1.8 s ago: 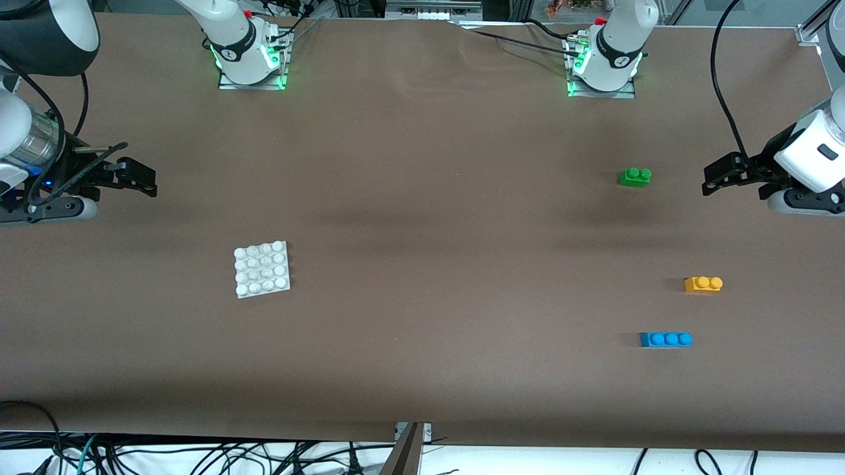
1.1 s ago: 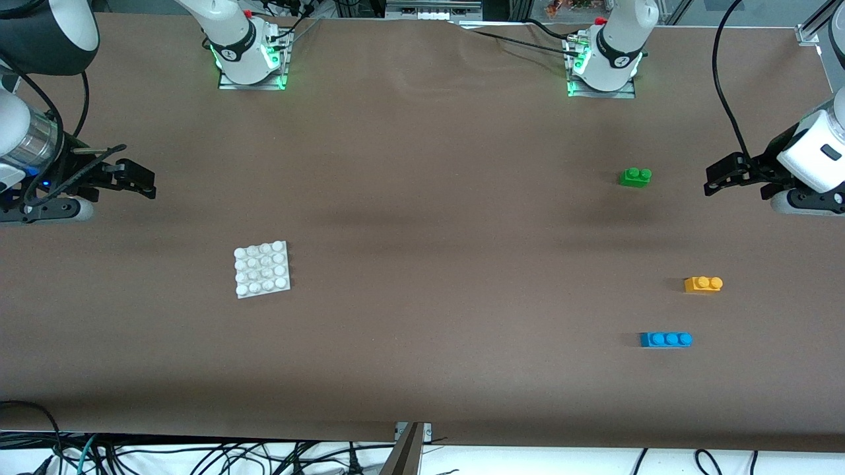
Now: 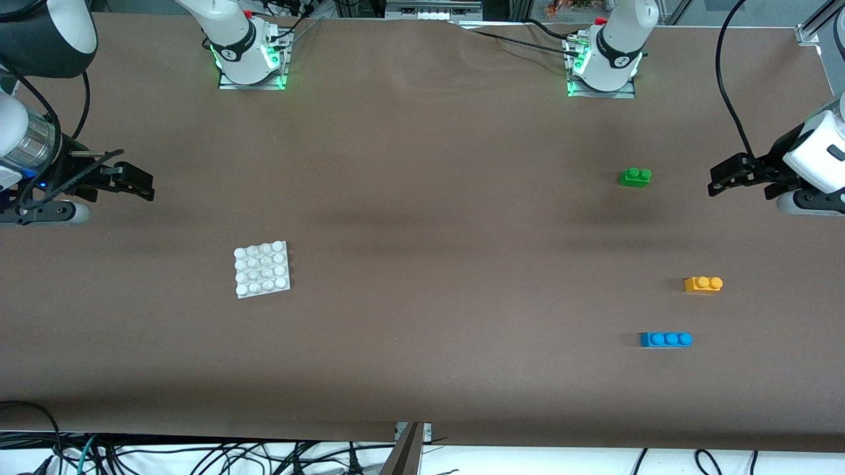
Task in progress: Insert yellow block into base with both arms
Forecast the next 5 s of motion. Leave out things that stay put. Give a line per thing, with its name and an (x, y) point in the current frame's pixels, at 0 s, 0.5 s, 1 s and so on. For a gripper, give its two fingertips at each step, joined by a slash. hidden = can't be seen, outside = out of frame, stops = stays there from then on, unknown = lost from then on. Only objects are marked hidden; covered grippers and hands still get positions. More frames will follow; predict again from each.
robot's right gripper: (99, 197)/(150, 196) (97, 197)/(149, 196) (97, 197)/(148, 196) (96, 197)/(147, 196) (95, 197)/(146, 196) (99, 199)/(150, 199) (137, 224)/(183, 223) (186, 252)/(224, 252) (215, 270)/(249, 270) (223, 272)/(256, 273) (227, 274)/(259, 275)

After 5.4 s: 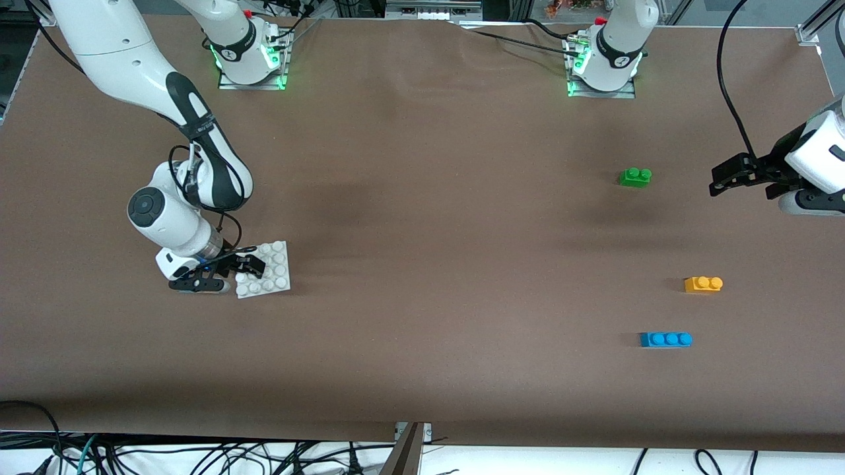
white studded base: (261, 269) (263, 269) (275, 267) (309, 266) (352, 259) (394, 252) (435, 246) (452, 243) stops
robot's right gripper: (228, 274)/(259, 275) (233, 275)/(260, 275) (247, 273)/(273, 274) (281, 268)/(305, 272) (324, 259)/(348, 264) (375, 250)/(399, 254) (409, 245)/(433, 250) (430, 239)/(455, 243) (431, 242)/(456, 245) (429, 244)/(455, 245) (413, 257)/(443, 259)

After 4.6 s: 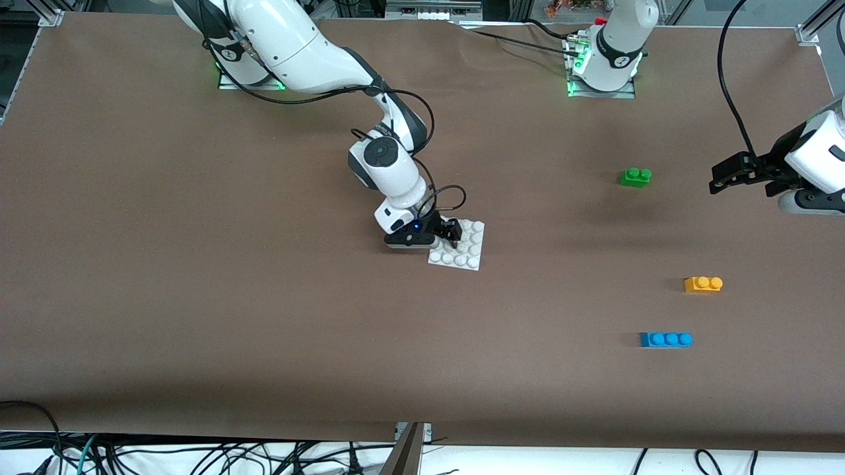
yellow block: (704, 284) (704, 284) (704, 284) (704, 284) (704, 284) (704, 284) (703, 284) (703, 286) (676, 279) (632, 269) (570, 257)
robot's left gripper: (713, 188)/(765, 190) (713, 188)/(765, 190) (720, 196)/(770, 195) (732, 240)/(777, 239) (721, 281)/(762, 285) (708, 285)/(747, 289) (685, 283)/(721, 287) (687, 284)/(715, 288) (684, 281)/(710, 285) (606, 264)/(634, 272) (498, 229)/(523, 237)
robot's right gripper: (428, 245)/(455, 245) (402, 261)/(434, 265) (284, 248)/(326, 252) (166, 186)/(214, 186) (129, 163)/(180, 164) (107, 161)/(162, 164) stops

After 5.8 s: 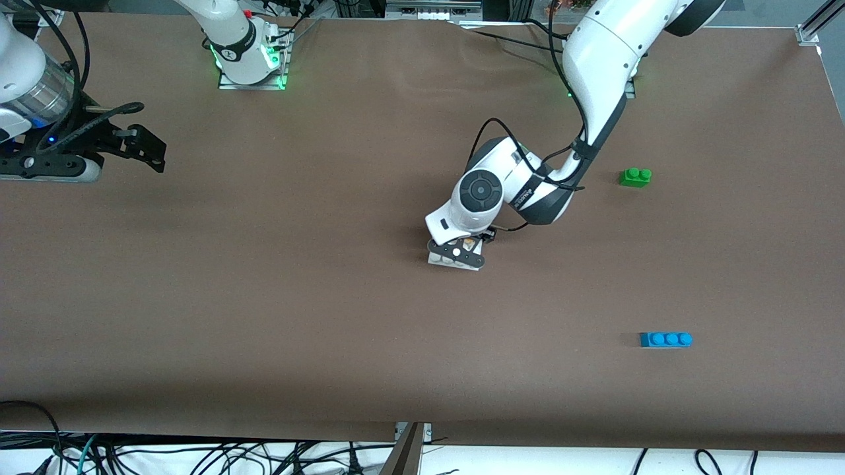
robot's left gripper: (449, 228)/(473, 236) (446, 227)/(469, 234) (447, 233)/(470, 238) (447, 233)/(470, 238) (448, 233)/(471, 238) (448, 231)/(477, 237) (449, 228)/(485, 232) (537, 228)/(582, 224) (681, 216)/(732, 213) (675, 192)/(725, 191) (675, 189)/(725, 192)

